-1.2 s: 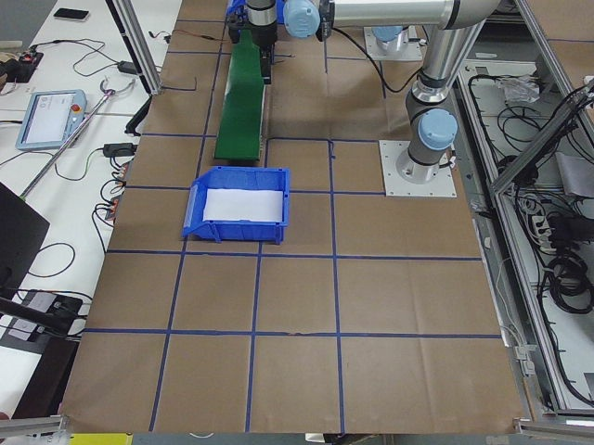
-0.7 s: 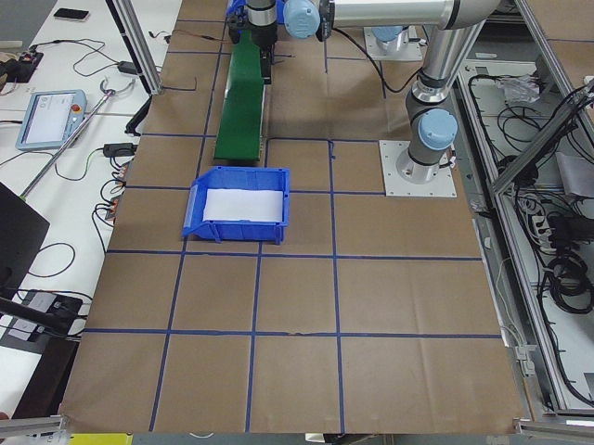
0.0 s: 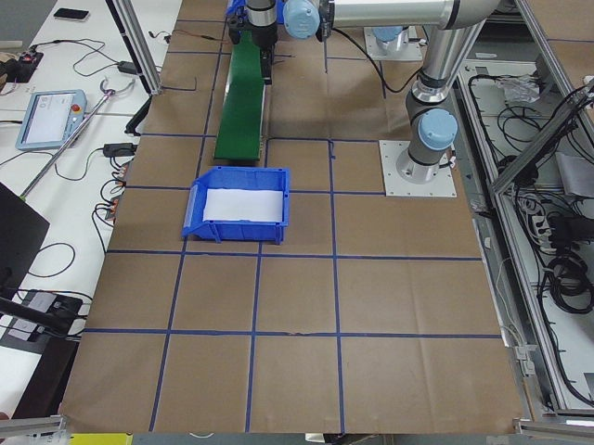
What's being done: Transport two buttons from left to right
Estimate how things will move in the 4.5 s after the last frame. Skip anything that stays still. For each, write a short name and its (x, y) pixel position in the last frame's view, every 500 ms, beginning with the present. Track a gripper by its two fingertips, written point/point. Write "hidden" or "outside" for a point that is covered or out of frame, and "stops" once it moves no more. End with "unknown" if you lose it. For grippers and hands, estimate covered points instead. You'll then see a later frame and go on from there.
robot's right gripper: (257, 2)/outside outside outside outside outside outside outside stops

